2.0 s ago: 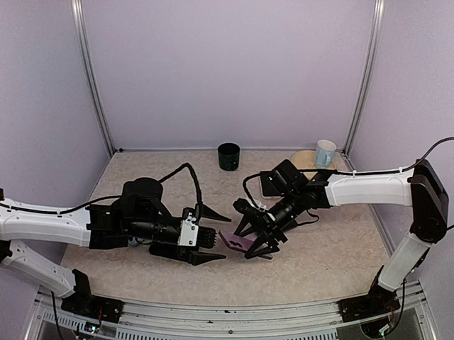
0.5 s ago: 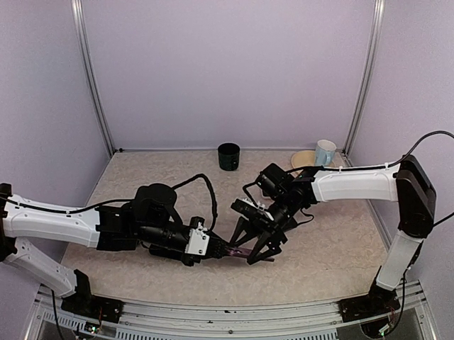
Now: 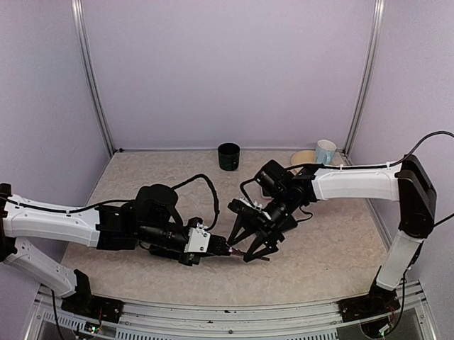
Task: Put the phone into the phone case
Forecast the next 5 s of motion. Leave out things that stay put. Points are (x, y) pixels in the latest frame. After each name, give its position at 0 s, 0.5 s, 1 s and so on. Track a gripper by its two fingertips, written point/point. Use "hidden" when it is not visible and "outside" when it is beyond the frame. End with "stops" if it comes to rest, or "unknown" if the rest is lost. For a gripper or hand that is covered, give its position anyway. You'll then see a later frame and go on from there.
purple phone with black screen: (243, 254) (241, 242) (243, 218) (239, 198) (236, 181) (238, 182) (238, 187) (238, 190) (238, 192) (239, 193) (249, 191)
robot's left gripper: (230, 250)/(229, 253) (231, 243)/(231, 245) (227, 214)/(228, 216) (218, 189)/(219, 191) (217, 179)/(218, 180) (220, 181)/(220, 181) (219, 185)/(219, 185) (219, 187)/(219, 187) (218, 188)/(218, 188) (212, 185)/(216, 185) (191, 188)/(204, 186)
robot's right gripper: (245, 260)/(230, 245) (249, 247)/(239, 215) (253, 212)/(265, 183) (254, 196)/(269, 173) (242, 194)/(252, 179) (241, 189)/(244, 181) (242, 189)/(241, 188) (241, 191)/(241, 191) (242, 194)/(242, 194) (243, 195)/(243, 195) (255, 191)/(255, 191)

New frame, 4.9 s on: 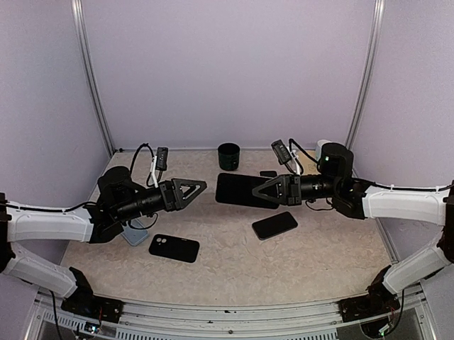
purple phone with black screen: (248, 191) (257, 190) (259, 189) (261, 188) (261, 190) (260, 190) (260, 189) (264, 185) (268, 182) (268, 182) (260, 186)
black phone case: (174, 248) (174, 248) hidden hidden hidden hidden (182, 229) (197, 219) (209, 225) stops
robot's left gripper: (194, 185)/(205, 184) (181, 222)/(204, 219) (187, 242)/(209, 243) (191, 248)/(208, 250) (197, 246)/(205, 247) (198, 245)/(200, 245) (199, 234)/(199, 234) (223, 213)/(224, 213) (230, 219)/(234, 218) (224, 208)/(235, 205) (183, 178)/(203, 171)
robot's right gripper: (253, 191)/(253, 191) (262, 190)/(262, 190) (265, 190)/(265, 189) (266, 189)/(266, 189) (266, 190)/(266, 190) (266, 190)/(266, 190) (266, 189)/(266, 189) (270, 186)/(270, 186) (274, 183)/(274, 183) (274, 182)/(274, 182) (266, 186)/(267, 186)

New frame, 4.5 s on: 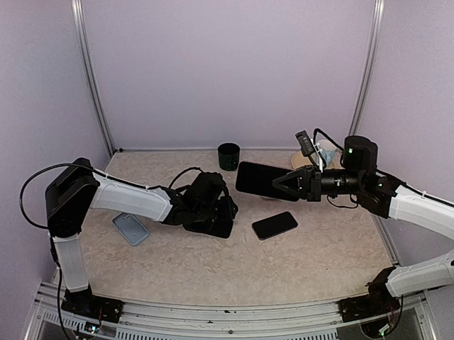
purple phone with black screen: (268, 181) (261, 186) (254, 190) (246, 195) (241, 202) (230, 210) (224, 214) (220, 214) (216, 215) (215, 217) (213, 218)
robot's left gripper: (226, 210)/(236, 208) (184, 180)/(204, 172) (159, 175)/(187, 167) (156, 188)/(184, 183) (165, 193)/(191, 189) (175, 203)/(200, 199) (180, 210)/(199, 203) (185, 218)/(202, 211) stops
robot's right gripper: (274, 182)/(274, 182) (267, 185)/(267, 185) (259, 190)/(260, 190) (249, 196)/(250, 197) (241, 202)/(242, 202) (230, 211)/(231, 212) (225, 214)/(225, 214) (220, 212)/(220, 213) (217, 215)/(218, 215) (215, 217)/(216, 218) (213, 219)/(214, 219)

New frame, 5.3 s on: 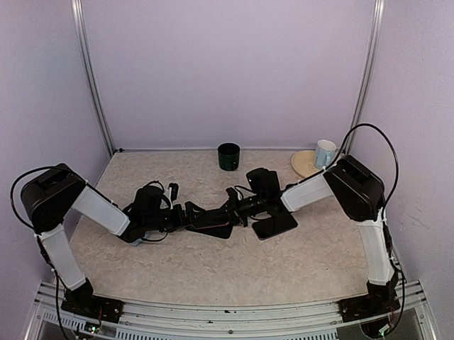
robot's left gripper: (188, 220)/(205, 213) (189, 220)/(206, 213) (190, 220)/(207, 213) (190, 220)/(207, 213) (188, 223)/(204, 217) (186, 222)/(202, 215) (190, 223)/(205, 216) (195, 222)/(207, 215) (199, 221)/(205, 216) stops

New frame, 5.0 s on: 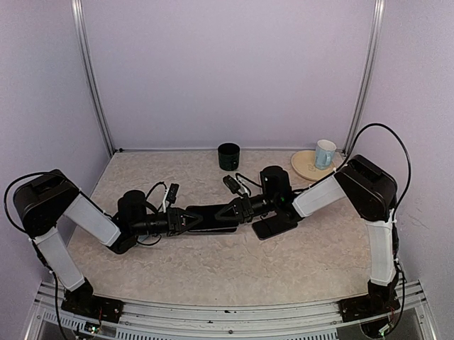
black phone case: (211, 220) (211, 219) (211, 219) (208, 218) (206, 212) (207, 212) (210, 216) (214, 220) (216, 222) (213, 224) (210, 224)
robot's left gripper: (201, 220)/(202, 219) (201, 219)/(202, 217) (202, 218)/(202, 217) (198, 217)/(199, 217) (195, 212)/(195, 212) (195, 211)/(195, 211) (199, 216)/(198, 217) (201, 220)/(201, 220) (203, 221)/(202, 222) (202, 216)/(202, 216) (199, 215)/(199, 216)
robot's right gripper: (216, 219)/(216, 219) (216, 217)/(216, 218) (215, 216)/(216, 219) (218, 215)/(220, 217) (228, 210)/(230, 212) (237, 209)/(238, 211) (244, 212)/(240, 214) (243, 218)/(240, 218) (240, 221)/(239, 221) (238, 221)/(237, 221) (238, 218)/(237, 218)

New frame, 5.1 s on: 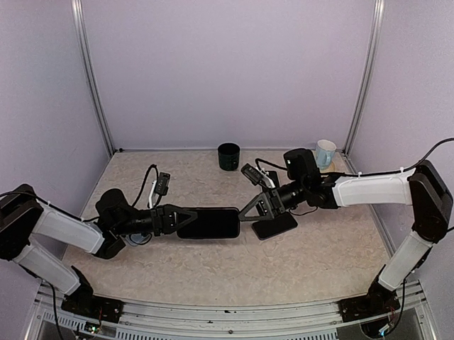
purple phone with black screen: (209, 223) (206, 220) (205, 217) (204, 216) (204, 215) (204, 214) (204, 214) (206, 220) (207, 223) (211, 227) (214, 230)
black phone case: (209, 223) (206, 220) (205, 217) (204, 216) (204, 215) (204, 214) (204, 214) (206, 220) (207, 223) (211, 227) (214, 230)
robot's left gripper: (197, 214)/(196, 214) (194, 211)/(194, 211) (193, 209)/(193, 209) (192, 208)/(192, 208) (192, 207)/(192, 208) (192, 207)/(192, 208) (192, 207)/(192, 207) (194, 213)/(194, 213) (196, 213)/(196, 214) (198, 216)/(198, 217) (205, 222)/(205, 223)
robot's right gripper: (239, 218)/(238, 219) (239, 222)/(238, 222) (233, 222)/(233, 222) (232, 222)/(232, 222) (231, 221)/(231, 221) (231, 219)/(231, 219) (231, 217)/(231, 217) (229, 209)/(231, 208) (231, 210)/(231, 209) (232, 212)/(233, 211) (229, 218)/(229, 217)

